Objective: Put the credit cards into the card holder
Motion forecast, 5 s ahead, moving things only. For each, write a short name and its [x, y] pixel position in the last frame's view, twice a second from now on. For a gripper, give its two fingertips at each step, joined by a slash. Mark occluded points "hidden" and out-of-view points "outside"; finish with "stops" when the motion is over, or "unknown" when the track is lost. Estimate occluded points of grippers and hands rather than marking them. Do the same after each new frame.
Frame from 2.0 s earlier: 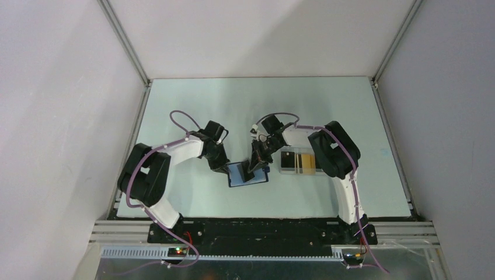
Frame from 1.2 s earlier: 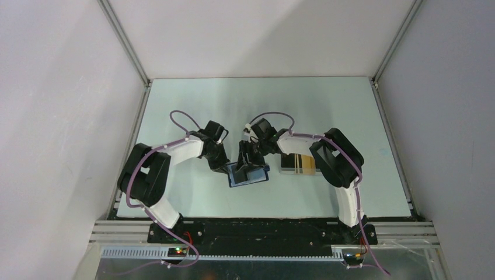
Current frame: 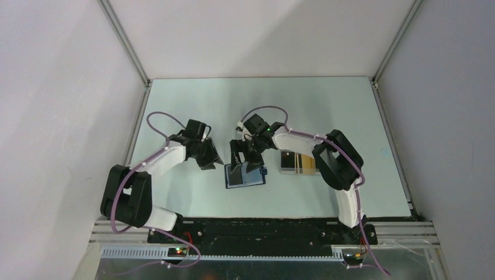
robot's left gripper: [216, 167]/[222, 163] [222, 173]/[230, 168] [230, 170]/[236, 165] [234, 165]/[239, 161] [247, 165]/[252, 161] [249, 168]/[253, 164] [246, 171]/[250, 168] [246, 172]/[250, 169] [244, 172]/[250, 169] [242, 171]/[248, 167] [234, 171]/[241, 166]
robot's right gripper: [231, 172]/[246, 171] [256, 168]/[269, 166] [267, 168]/[275, 167] [268, 171]/[272, 171] [257, 173]/[261, 173] [256, 172]/[258, 172] [259, 169]/[261, 169] [261, 170]/[271, 167] [264, 176]/[277, 170] [258, 175]/[271, 167] [247, 174]/[255, 170]

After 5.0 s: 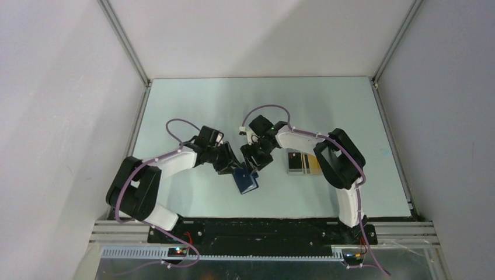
blue card holder: [244, 179] [232, 179] stops
robot's left gripper: [235, 171]/[242, 166] [230, 170]/[236, 166] [227, 172]/[231, 169] [220, 176]/[226, 174] stops
robot's right gripper: [249, 174]/[257, 170] [240, 179]/[248, 175] [243, 178]/[247, 177] [242, 176]/[244, 176] [241, 176]/[244, 176] [240, 180]/[242, 180] [243, 180]/[245, 181] [247, 177]/[250, 177] [240, 180]/[245, 181] [238, 179]/[244, 179] [236, 180]/[242, 180]

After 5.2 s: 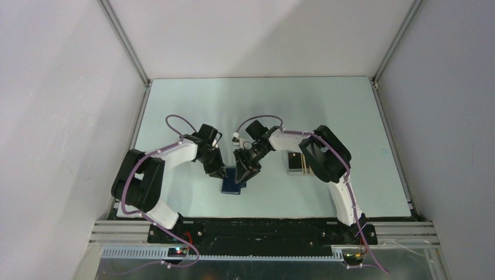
robot's right gripper: [236, 183]/[242, 182] [244, 180]/[247, 181] [248, 171]/[254, 171] [245, 180]/[251, 180] [244, 179]/[249, 179] [245, 180]/[249, 181] [244, 182]/[247, 182] stops

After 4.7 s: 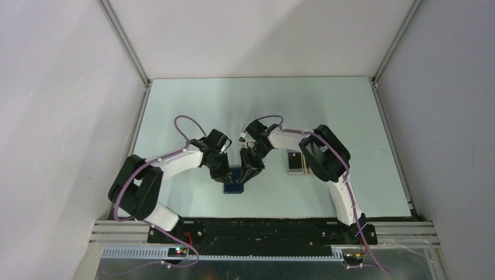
robot's right gripper: [241, 181]/[244, 182] [241, 181]/[244, 181] [241, 180]/[244, 180] [239, 176]/[246, 176] [238, 178]/[246, 178] [239, 179]/[246, 178] [241, 180]/[247, 180] [240, 179]/[245, 179] [240, 179]/[244, 179] [240, 179]/[244, 179] [242, 172]/[248, 172]

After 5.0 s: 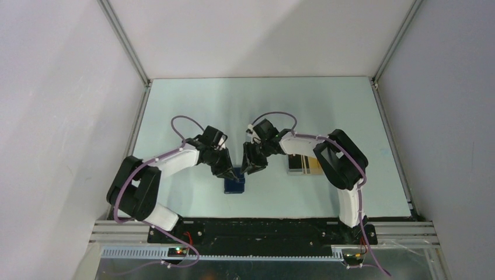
robot's left gripper: [234, 177]/[236, 176] [235, 178]/[238, 176] [236, 181]/[238, 180] [237, 179]/[237, 179] [237, 178]/[237, 178] [236, 177]/[236, 177] [235, 176]/[235, 176] [235, 176]/[235, 176] [224, 172]/[230, 169] [218, 180]/[224, 179] [221, 181]/[226, 179]
robot's right gripper: [241, 172]/[247, 173] [242, 173]/[247, 173] [240, 175]/[245, 175] [239, 175]/[244, 176] [239, 176]/[243, 176] [240, 175]/[245, 176] [241, 177]/[246, 177] [239, 179]/[244, 180] [238, 181]/[242, 181] stops

